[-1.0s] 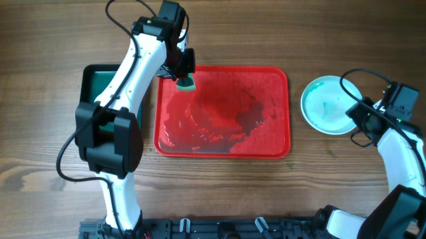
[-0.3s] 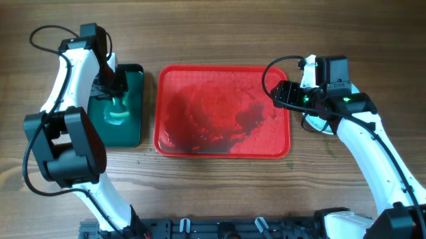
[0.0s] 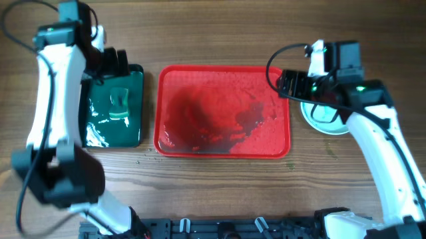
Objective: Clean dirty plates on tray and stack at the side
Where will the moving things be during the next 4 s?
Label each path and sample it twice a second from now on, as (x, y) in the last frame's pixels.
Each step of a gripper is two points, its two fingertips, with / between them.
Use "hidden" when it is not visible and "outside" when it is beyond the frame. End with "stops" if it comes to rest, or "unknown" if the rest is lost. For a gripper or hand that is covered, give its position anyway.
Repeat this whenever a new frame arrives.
robot's left gripper: (95, 81)/(126, 76) (86, 63)/(124, 57) (87, 63)/(125, 58) (87, 63)/(125, 58) (87, 63)/(125, 57) (122, 91)/(158, 99) (130, 123)/(164, 131) stops
robot's right gripper: (277, 83)/(309, 86) (324, 78)/(367, 83) (306, 102)/(345, 96) (292, 125)/(324, 120) stops

